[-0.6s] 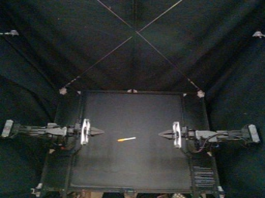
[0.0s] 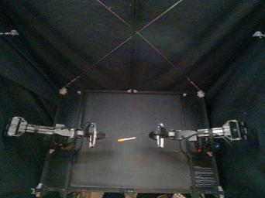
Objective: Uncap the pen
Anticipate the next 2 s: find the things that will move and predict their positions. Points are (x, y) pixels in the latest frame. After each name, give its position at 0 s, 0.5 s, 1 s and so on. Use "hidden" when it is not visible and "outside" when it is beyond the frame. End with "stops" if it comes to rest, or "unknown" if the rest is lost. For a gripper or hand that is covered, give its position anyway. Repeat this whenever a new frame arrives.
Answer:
robot's left gripper: (105, 138) (106, 138) (106, 138) (112, 137) (116, 136)
robot's right gripper: (147, 136) (136, 135) (134, 137) stops

